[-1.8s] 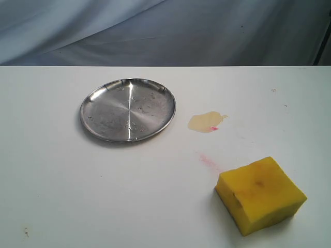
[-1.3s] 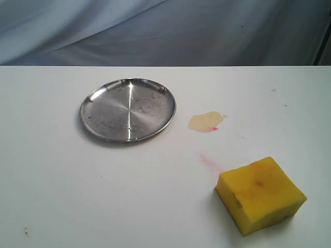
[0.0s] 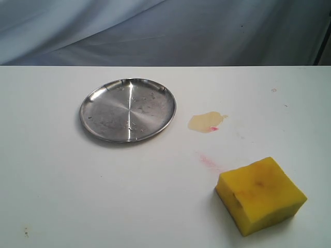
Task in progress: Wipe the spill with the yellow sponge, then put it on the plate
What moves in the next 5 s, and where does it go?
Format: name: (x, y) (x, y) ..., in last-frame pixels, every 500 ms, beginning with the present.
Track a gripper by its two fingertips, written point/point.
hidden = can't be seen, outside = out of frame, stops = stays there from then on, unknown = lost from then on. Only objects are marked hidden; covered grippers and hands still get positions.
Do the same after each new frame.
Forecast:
yellow sponge: (261, 195) (261, 195) (261, 195) (261, 195) (261, 196) (261, 196) (259, 195) (244, 168) (222, 126) (210, 114) (209, 119)
robot's right gripper: outside outside outside (301, 134)/(301, 134) (265, 169)/(303, 159) (255, 171)/(292, 164) (260, 184)/(279, 181) (252, 151)/(258, 151) (226, 111)/(231, 111) (211, 108)/(215, 109) (206, 111)/(224, 111)

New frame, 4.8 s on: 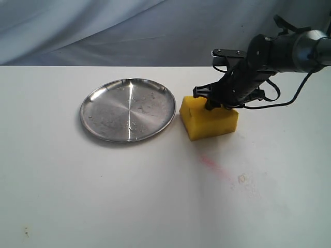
yellow sponge: (209, 116) (210, 123) (223, 139) (220, 119) (211, 121) (227, 147) (250, 176) (241, 166) (214, 129) (223, 139) (244, 168)
robot's right gripper: (207, 110)/(221, 110) (207, 116)/(226, 115) (221, 129)/(241, 128) (225, 107)/(237, 107) (200, 111)/(206, 110) (234, 141)/(240, 140) (258, 170)/(265, 170) (247, 167)/(253, 167) (213, 119)/(219, 119) (231, 134)/(237, 133) (263, 176)/(271, 176)

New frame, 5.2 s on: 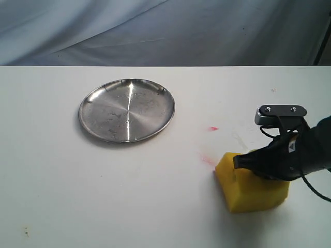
yellow sponge: (252, 180) (215, 150) (201, 156) (171, 130) (140, 105) (130, 115) stops
robot's right gripper: (257, 169)/(264, 169) (213, 144)/(219, 144) (199, 149)/(205, 148) (217, 144)/(223, 143) (150, 75)/(155, 75) (117, 98)/(142, 94) (119, 65)/(146, 62) (224, 38)/(238, 39) outside outside outside

